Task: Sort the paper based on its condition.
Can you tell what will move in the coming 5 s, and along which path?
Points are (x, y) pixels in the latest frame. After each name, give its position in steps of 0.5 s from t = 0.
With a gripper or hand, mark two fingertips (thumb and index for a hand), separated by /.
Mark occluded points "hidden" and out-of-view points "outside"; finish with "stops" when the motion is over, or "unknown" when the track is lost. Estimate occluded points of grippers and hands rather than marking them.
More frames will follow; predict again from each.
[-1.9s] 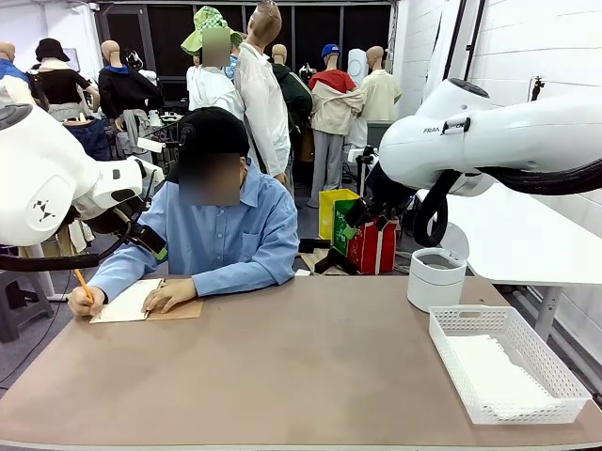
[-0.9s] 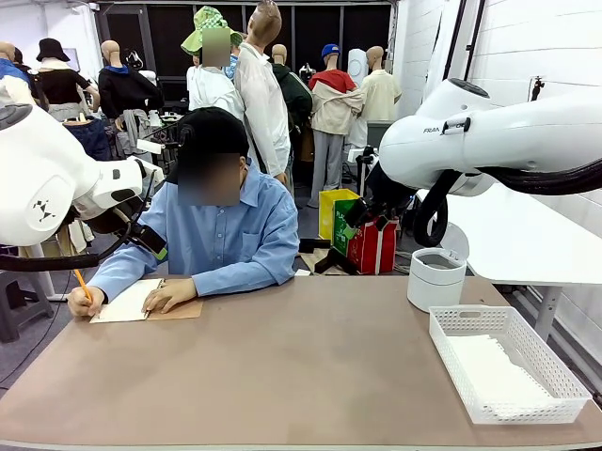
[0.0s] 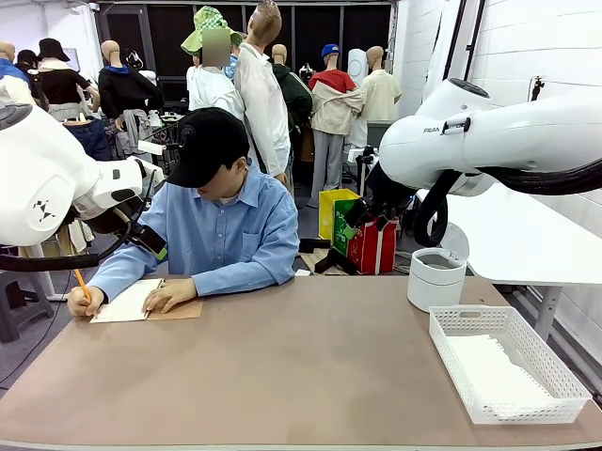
white paper sheet: (127, 300) (127, 300) (127, 300) (127, 300) (127, 300) (127, 300) (131, 296) (143, 283) (157, 269) (162, 257) (166, 246)
orange pencil: (85, 288) (99, 291) (135, 285) (199, 292) (215, 299) stops
hand on the left: (95, 310)/(91, 315) (93, 304)/(90, 312) (131, 286)/(128, 294) (138, 305)/(131, 315) (140, 307)/(135, 315) (142, 304)/(138, 315) (147, 300)/(141, 312) (166, 283)/(160, 293) (188, 262)/(182, 270) (179, 246)/(173, 253) (169, 230)/(165, 236)
hand on the right: (160, 286)/(143, 310) (160, 286)/(143, 310) (158, 277)/(157, 291) (200, 285)/(198, 296) (213, 290)/(211, 299) (196, 291)/(204, 302) (166, 294)/(159, 317) (160, 295)/(149, 320) stops

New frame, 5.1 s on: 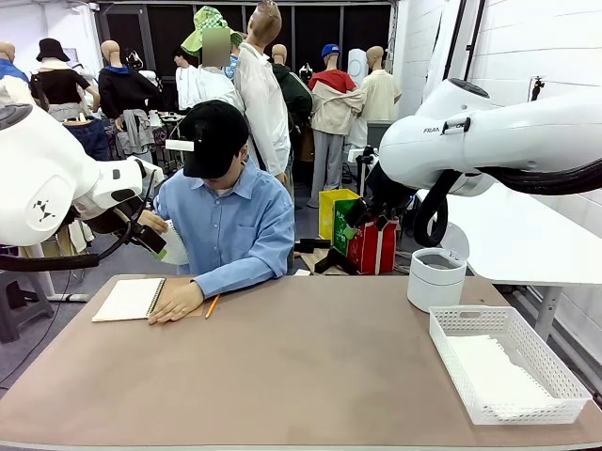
white paper sheet: (167, 243) (175, 254) (172, 254) (169, 251) (188, 242) (210, 239) (275, 269) (285, 275) (288, 277) (292, 279) (294, 280)
hand on the left: (167, 226)/(163, 233) (148, 252)/(144, 258) (146, 252)/(142, 258) (150, 246)/(148, 254) (167, 227)/(170, 236) (162, 231)/(160, 253) (150, 277)/(149, 286) (159, 278)/(155, 288) stops
hand on the right: (161, 298)/(149, 320) (161, 298)/(149, 320) (161, 298)/(149, 320) (191, 230)/(176, 258) (203, 252)/(200, 253) (229, 255)/(228, 257) (282, 269)/(276, 275) (287, 272)/(282, 283) (289, 273)/(285, 285) (293, 274)/(287, 285) (294, 275)/(289, 287)
robot's right gripper: (377, 228)/(348, 234) (377, 228)/(348, 234) (377, 228)/(348, 234) (377, 228)/(348, 234) (377, 228)/(348, 234) (377, 228)/(348, 234) (377, 228)/(348, 234) (377, 228)/(348, 234) (386, 247)/(353, 246) (372, 271)/(337, 256) (368, 272)/(334, 256)

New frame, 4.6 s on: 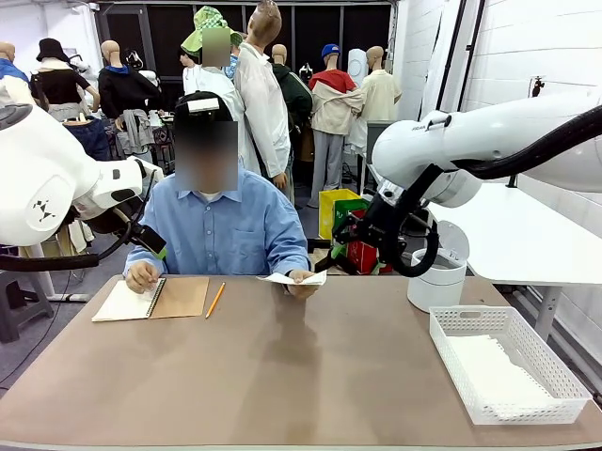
white paper sheet: (293, 279) (294, 280) (296, 281) (297, 281) (298, 281) (300, 281) (301, 282) (301, 282) (301, 281) (315, 256) (353, 252)
hand on the left: (158, 276)/(154, 286) (157, 278)/(153, 288) (159, 280)/(154, 290) (163, 283)/(158, 290) (167, 285)/(162, 290) (168, 285)/(163, 291) (169, 285)/(165, 291) (169, 285)/(165, 291) (169, 285)/(165, 291) (165, 285)/(160, 291) (144, 285)/(127, 288)
hand on the right: (293, 274)/(288, 286) (295, 275)/(289, 287) (296, 275)/(290, 288) (296, 275)/(290, 288) (296, 275)/(291, 288) (297, 276)/(292, 288) (298, 276)/(293, 288) (299, 276)/(293, 288) (297, 275)/(293, 290) (241, 272)/(254, 297) (198, 269)/(198, 280)
robot's right gripper: (369, 272)/(334, 256) (368, 272)/(334, 256) (366, 291)/(337, 264) (344, 294)/(329, 260) (332, 303)/(321, 268) (323, 308)/(313, 274) (316, 300)/(309, 278) (313, 287)/(312, 285) (312, 283)/(312, 283) (321, 236)/(321, 236) (364, 236)/(364, 235)

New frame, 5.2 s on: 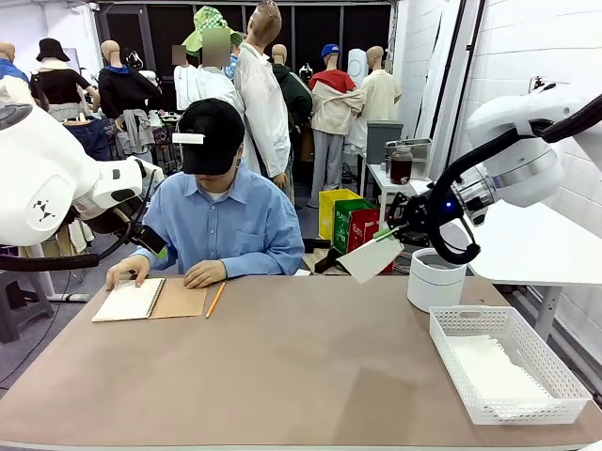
white paper sheet: (371, 257) (366, 254) (402, 255) (437, 275) (462, 286) (474, 307) (483, 318) (477, 328) (477, 333) (484, 340) (489, 345)
spiral notebook with brown cover: (153, 299) (153, 299) (153, 298) (153, 298) (153, 297) (153, 297) (152, 295) (168, 290) (180, 286) (185, 286) (163, 288)
hand on the left: (137, 285)/(115, 287) (135, 283)/(113, 285) (134, 278)/(115, 276) (155, 268)/(146, 272) (182, 251)/(156, 269) (141, 281)/(123, 282) (128, 280)/(111, 278) (152, 256)/(141, 259) (169, 247)/(167, 253) (170, 244)/(167, 251) (130, 255)/(119, 257)
hand on the right: (187, 273)/(184, 284) (187, 273)/(184, 284) (187, 273)/(184, 284) (183, 261)/(181, 276) (175, 269)/(175, 280) (173, 272)/(176, 281) (172, 272)/(176, 281) (176, 271)/(175, 280) (178, 258)/(176, 271) (186, 256)/(183, 266) (183, 267)/(185, 272)
robot's right gripper: (375, 239)/(374, 239) (371, 239)/(371, 238) (405, 246)/(405, 245) (444, 265)/(444, 265) (468, 281)/(468, 281) (490, 307)/(490, 307) (498, 321)/(498, 320) (484, 321)/(484, 320) (474, 331)/(474, 331) (497, 341)/(497, 341) (505, 346)/(493, 340)

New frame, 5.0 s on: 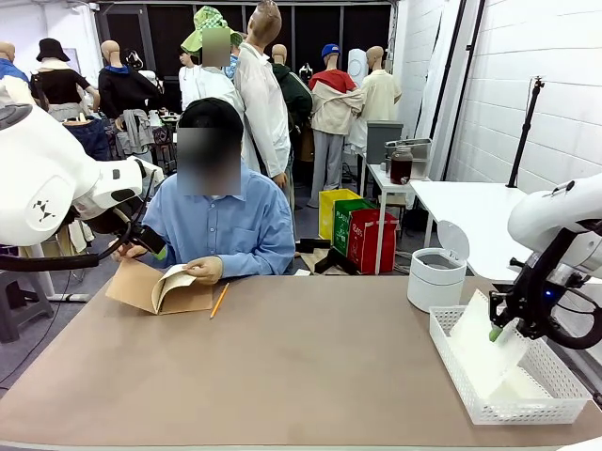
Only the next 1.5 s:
hand on the left: (130, 255)/(119, 257) (186, 257)/(161, 273) (173, 259)/(156, 270) (160, 260)/(151, 266)
hand on the right: (183, 267)/(185, 272) (182, 267)/(184, 272) (191, 272)/(199, 278) (201, 276)/(214, 283)
robot's right gripper: (505, 346)/(493, 340) (528, 337)/(494, 321) (543, 307)/(499, 290) (544, 303)/(500, 286)

